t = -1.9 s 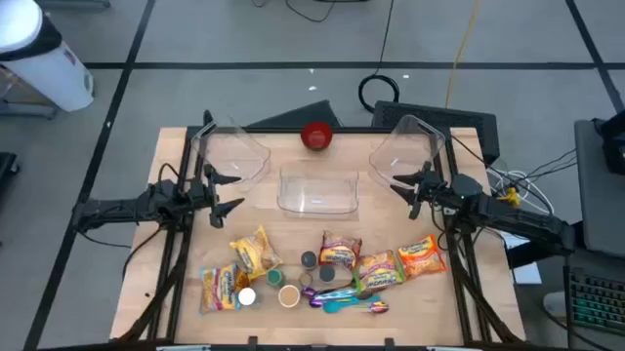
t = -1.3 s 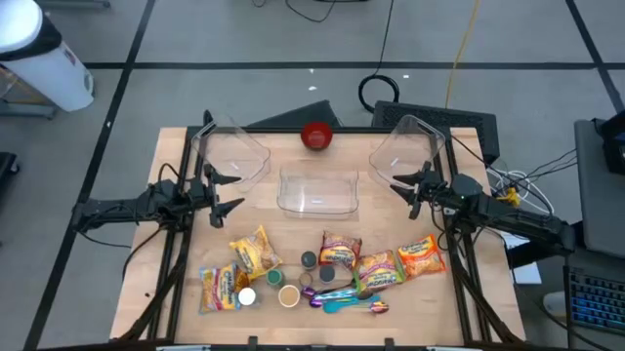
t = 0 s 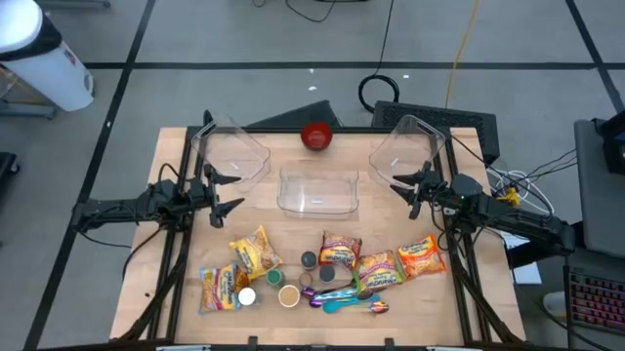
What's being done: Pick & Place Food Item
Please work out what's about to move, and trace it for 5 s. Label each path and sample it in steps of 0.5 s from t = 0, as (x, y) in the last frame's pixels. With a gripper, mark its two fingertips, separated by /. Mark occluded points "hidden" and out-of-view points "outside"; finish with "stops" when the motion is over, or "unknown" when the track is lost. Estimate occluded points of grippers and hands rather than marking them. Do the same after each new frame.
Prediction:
yellow ramen packet: (256, 253) (256, 253) (256, 253) (256, 253) (256, 253) (256, 253) (256, 253) (256, 253) (257, 253) (258, 250) (260, 231)
robot's left gripper: (242, 179)/(245, 199) (242, 179)/(245, 199) (242, 179)/(245, 199) (241, 178)/(245, 198) (241, 182)/(237, 197) (248, 202)/(246, 217) (258, 226)/(259, 243) (260, 222)/(265, 239) (260, 226)/(263, 236) (263, 231)/(264, 231) (263, 217)/(263, 217)

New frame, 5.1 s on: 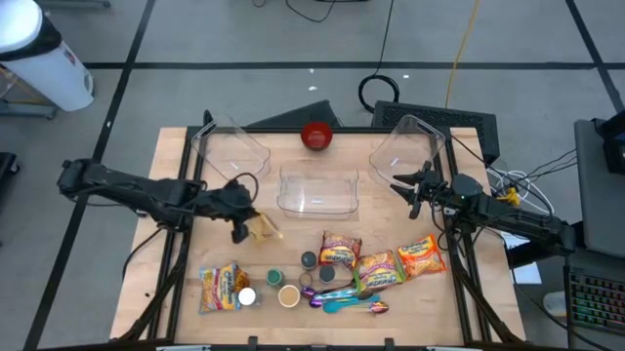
yellow ramen packet: (261, 226) (249, 191) (237, 156) (232, 148) (234, 156) (231, 159) stops
robot's left gripper: (261, 212)/(261, 212) (253, 188)/(253, 188) (228, 138)/(228, 139) (226, 135)/(226, 135) (236, 145)/(237, 145) (237, 145)/(239, 147) (225, 137)/(236, 144) (238, 148)/(248, 157) (250, 187)/(249, 202) (244, 225)/(240, 241) (222, 250)/(225, 262)

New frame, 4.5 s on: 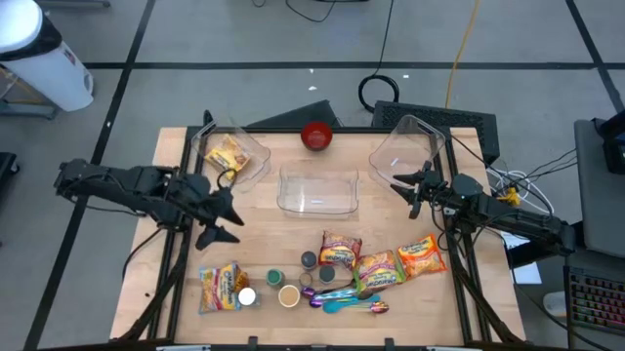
yellow and blue ramen packet: (220, 288) (220, 288) (220, 288) (220, 288) (220, 288) (219, 288) (217, 291) (222, 283) (226, 264) (230, 243) (243, 200)
robot's left gripper: (244, 225)/(240, 241) (222, 250)/(225, 262) (217, 258)/(222, 269) (225, 264)/(224, 277) (224, 262)/(223, 277) (222, 268)/(222, 275) (218, 275)/(218, 275) (221, 275)/(221, 275) (219, 257)/(219, 257) (224, 236)/(224, 236) (233, 192)/(233, 192)

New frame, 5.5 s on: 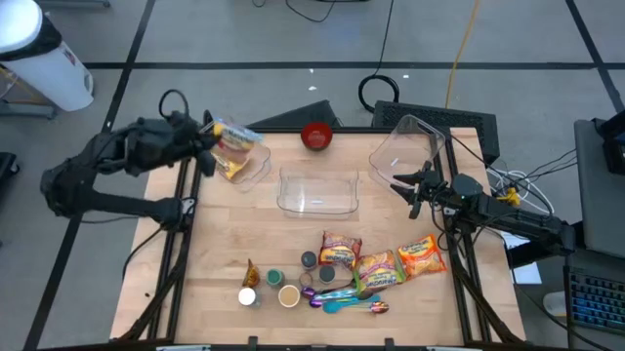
yellow and blue ramen packet: (233, 139) (235, 130) (237, 141) (239, 150) (240, 157) stops
robot's left gripper: (223, 134)/(223, 134) (229, 121)/(229, 121) (233, 136)/(233, 136) (240, 146)/(240, 146) (247, 155)/(247, 155) (245, 154)/(245, 154) (239, 149)/(240, 149) (241, 156)/(242, 157) (237, 153)/(240, 154) (226, 144)/(235, 151) (228, 151)/(237, 158)

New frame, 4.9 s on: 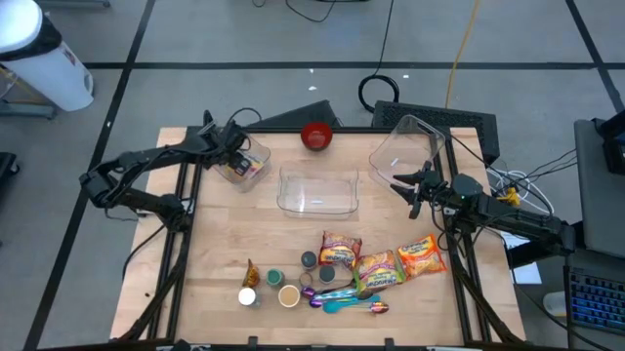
robot's left gripper: (228, 150)/(236, 157) (228, 154)/(236, 160) (235, 138)/(244, 144) (245, 143)/(250, 152) (236, 165)/(236, 176) (234, 161)/(237, 172) (242, 172)/(242, 184) (255, 169)/(255, 180) (261, 174)/(260, 186) stops
robot's right gripper: (390, 186)/(393, 179) (390, 186)/(393, 179) (390, 186)/(393, 179) (390, 186)/(393, 179) (391, 185)/(393, 178) (399, 183)/(398, 176) (385, 230)/(383, 219) (420, 253)/(425, 244) (423, 267)/(424, 259) (421, 265)/(423, 259) (416, 256)/(416, 256)

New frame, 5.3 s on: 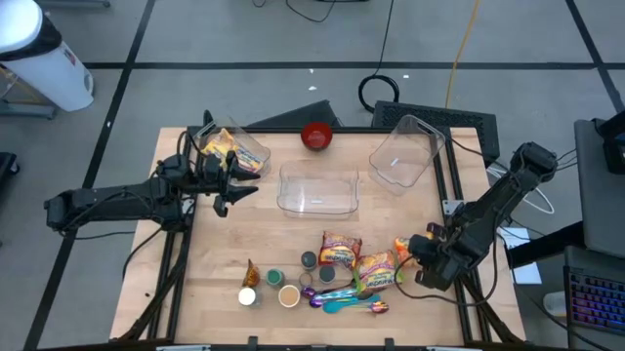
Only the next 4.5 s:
orange ramen packet: (415, 252) (408, 251) (385, 240) (369, 243) (365, 238) (364, 232) (362, 227) stops
robot's left gripper: (261, 176)/(259, 188) (261, 175)/(259, 187) (272, 182)/(269, 194) (286, 184)/(281, 201) (322, 213)/(317, 234) (346, 220)/(342, 241) (345, 226)/(341, 248) (345, 226)/(341, 248) (344, 233)/(342, 243) (343, 238)/(343, 238)
robot's right gripper: (415, 255)/(415, 255) (412, 248)/(412, 248) (389, 243)/(389, 243) (377, 245)/(377, 245) (373, 227)/(373, 227) (370, 225)/(370, 225) (370, 225)/(370, 225) (367, 223)/(367, 223) stops

